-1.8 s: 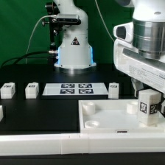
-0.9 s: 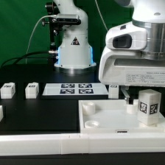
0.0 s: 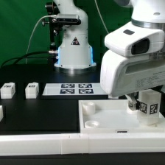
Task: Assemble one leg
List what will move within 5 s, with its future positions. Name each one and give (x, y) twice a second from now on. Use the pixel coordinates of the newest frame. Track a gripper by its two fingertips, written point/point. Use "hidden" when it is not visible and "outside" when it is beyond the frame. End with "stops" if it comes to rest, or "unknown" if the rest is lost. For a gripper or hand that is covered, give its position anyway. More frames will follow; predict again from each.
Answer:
gripper: (137, 108)/(159, 101) (143, 106)/(154, 103) (142, 105)/(157, 104) (143, 103)/(158, 106) (146, 101)/(157, 108) (146, 101)/(156, 109) (138, 100)/outside (134, 104)/outside (131, 108)/(161, 104) (140, 107)/(153, 105) (141, 106)/(156, 106)

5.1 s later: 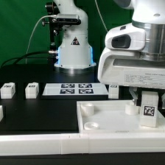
white table leg with markers: (149, 109) (151, 109) (150, 109) (148, 110) (148, 110) (148, 110) (148, 110) (151, 110) (151, 109) (153, 108) (153, 109)
white square tabletop: (121, 120) (122, 118) (122, 118) (121, 119) (121, 119) (121, 119) (121, 119) (122, 119) (122, 116) (122, 111) (122, 112)
gripper: (141, 105)/(157, 106) (146, 102)/(159, 108) (148, 102)/(158, 108) (139, 100)/outside (132, 105)/outside (135, 107)/(160, 105) (141, 106)/(155, 105) (143, 104)/(158, 107) (147, 102)/(159, 108) (154, 101)/(158, 107) (156, 101)/(158, 107)

